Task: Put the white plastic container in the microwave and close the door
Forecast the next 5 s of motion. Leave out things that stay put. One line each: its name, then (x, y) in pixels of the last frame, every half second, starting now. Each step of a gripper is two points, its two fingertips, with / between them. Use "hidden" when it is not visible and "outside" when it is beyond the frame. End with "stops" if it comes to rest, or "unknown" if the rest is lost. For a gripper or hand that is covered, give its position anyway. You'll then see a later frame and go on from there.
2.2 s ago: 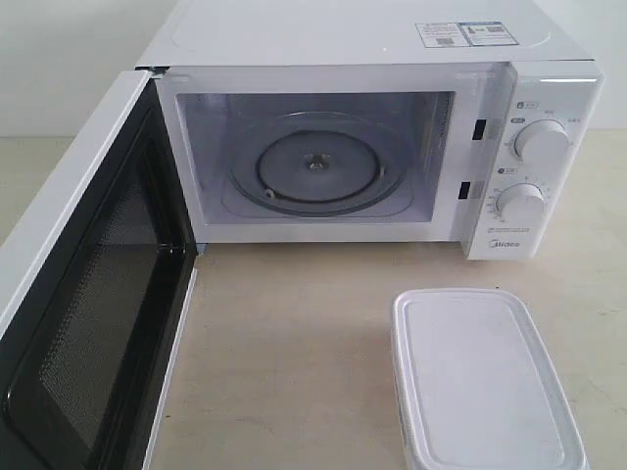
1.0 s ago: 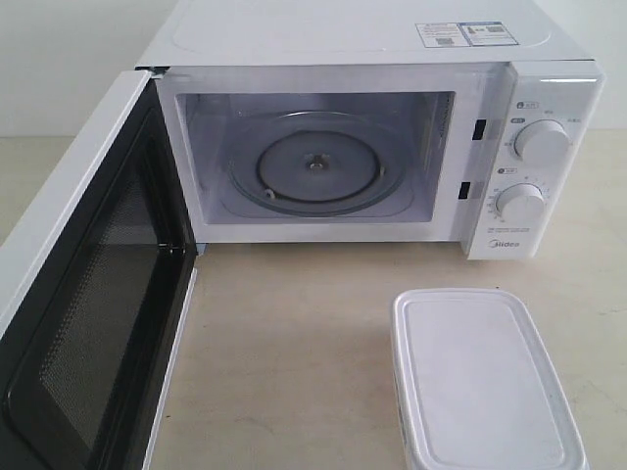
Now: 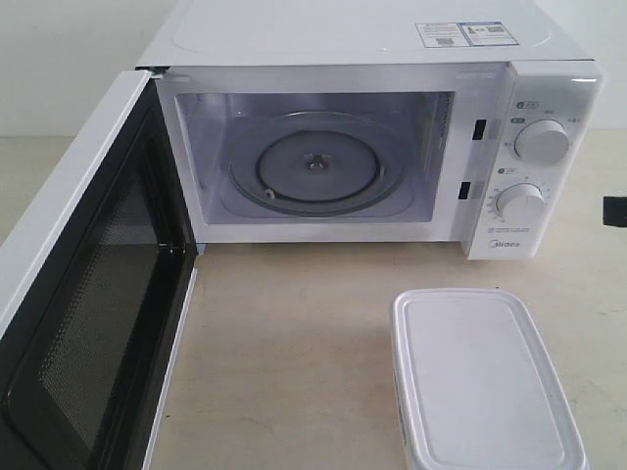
white plastic container: (485, 386) (485, 386) (485, 386) (474, 386) (448, 386) (419, 386) (386, 385) (359, 387) (328, 391) stops
robot's right gripper: outside outside (604, 240)/(604, 240) (560, 322)/(560, 322) (538, 387)/(538, 387) (491, 368)/(491, 368) (451, 351)/(451, 351) (420, 424)/(420, 424) (404, 416)/(404, 416) (418, 394)/(418, 394) (406, 398)/(420, 395)

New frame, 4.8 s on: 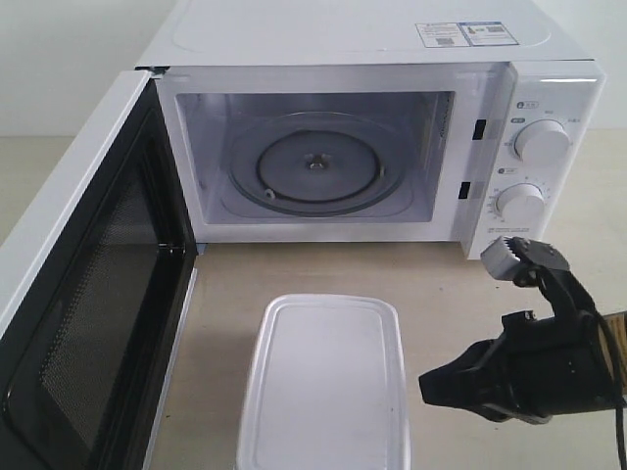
white plastic container: (325, 392) (325, 392) (325, 392) (323, 392) (322, 392) (315, 389) (302, 337) (301, 232) (310, 180) (325, 159) (326, 159)
robot's right gripper: (423, 387)/(423, 387) (403, 391)/(439, 395) (397, 370)/(431, 383) (377, 382)/(407, 401) (383, 392)/(395, 399) (383, 390)/(386, 392) (366, 324)/(368, 325) (363, 219)/(365, 221) (348, 171)/(349, 174) (373, 174)/(374, 177) (350, 147)/(351, 150)

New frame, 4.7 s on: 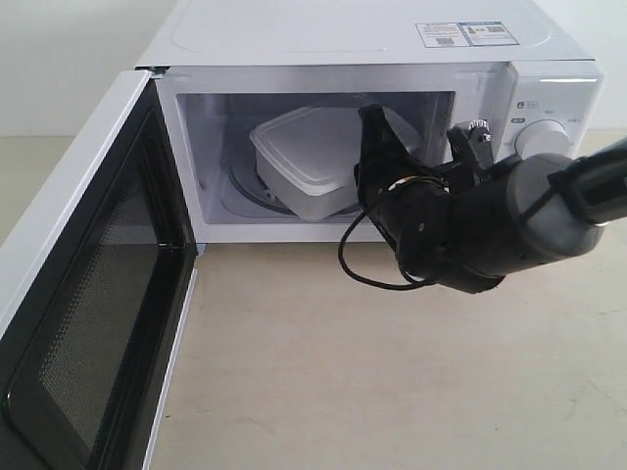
white plastic container: (332, 159) (322, 159) (312, 159) (302, 160) (302, 160) (300, 159) (293, 155) (285, 151) stops
robot's right gripper: (368, 168)/(369, 171) (345, 154)/(346, 157) (340, 149)/(347, 159) (333, 122)/(352, 153) (326, 187)/(326, 187) (331, 213)/(331, 213) (295, 181)/(295, 181) (315, 202)/(315, 202) (475, 221)/(475, 221) (539, 277)/(539, 277) (539, 279)/(539, 279)

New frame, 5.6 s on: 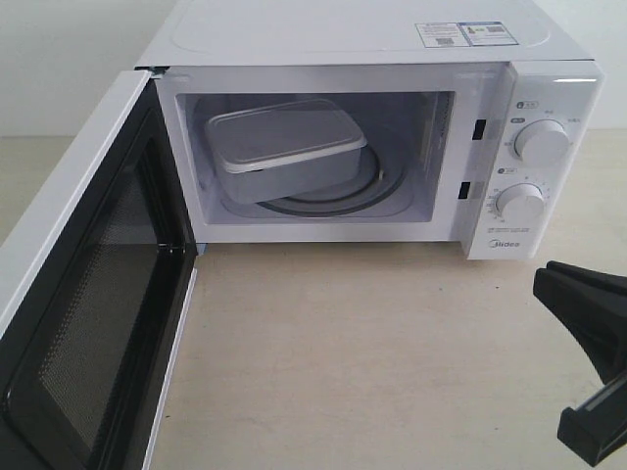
white microwave door: (96, 299) (96, 299) (96, 299) (120, 299) (178, 299) (275, 249) (315, 207) (317, 176) (319, 165) stops
robot's left gripper: outside outside outside outside (115, 218)/(117, 217) (84, 213)/(87, 212) (73, 176)/(77, 176) outside outside stops
robot's right gripper: (539, 279)/(539, 279) (539, 279)/(539, 279) (537, 304)/(537, 304) (546, 293)/(546, 293) (568, 293)/(568, 293) (521, 205)/(521, 205) (441, 173)/(442, 173) (401, 122)/(401, 121) (423, 113)/(423, 113) (406, 138)/(406, 138) (526, 235)/(526, 235)

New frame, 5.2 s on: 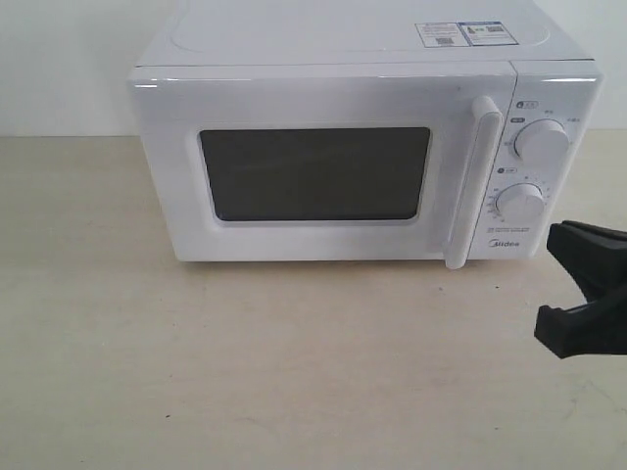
robot's right gripper: (555, 233)/(555, 233) (563, 223)/(563, 223) (580, 206)/(580, 206) outside outside outside outside outside outside outside outside

